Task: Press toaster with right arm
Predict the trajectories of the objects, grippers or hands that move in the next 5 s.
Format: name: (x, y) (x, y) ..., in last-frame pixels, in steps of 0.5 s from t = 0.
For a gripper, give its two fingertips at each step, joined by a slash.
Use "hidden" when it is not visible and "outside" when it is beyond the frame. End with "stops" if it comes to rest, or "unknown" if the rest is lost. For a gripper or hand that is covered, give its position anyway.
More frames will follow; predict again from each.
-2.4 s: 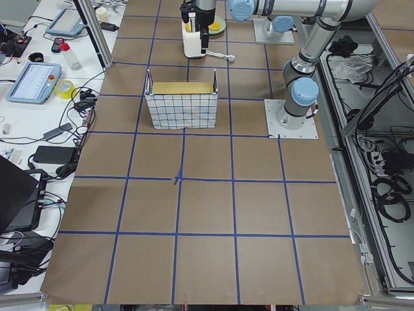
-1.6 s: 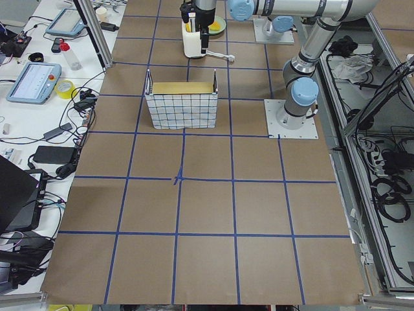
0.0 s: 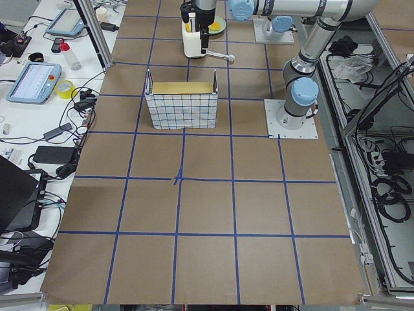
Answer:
robot's right gripper: outside outside outside (186, 2)/(186, 2) (184, 2)/(184, 2) (182, 4)/(182, 4) (185, 10)/(185, 10) (184, 12)/(184, 12) (183, 12)/(183, 12) (184, 14)/(184, 14) (184, 16)/(184, 16)

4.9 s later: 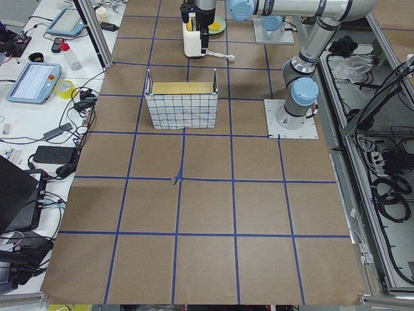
robot's right gripper: (184, 15)/(184, 15) (185, 17)/(185, 17) (185, 18)/(185, 18) (187, 19)/(187, 19) (186, 17)/(186, 17) (185, 1)/(185, 1) outside outside outside outside outside

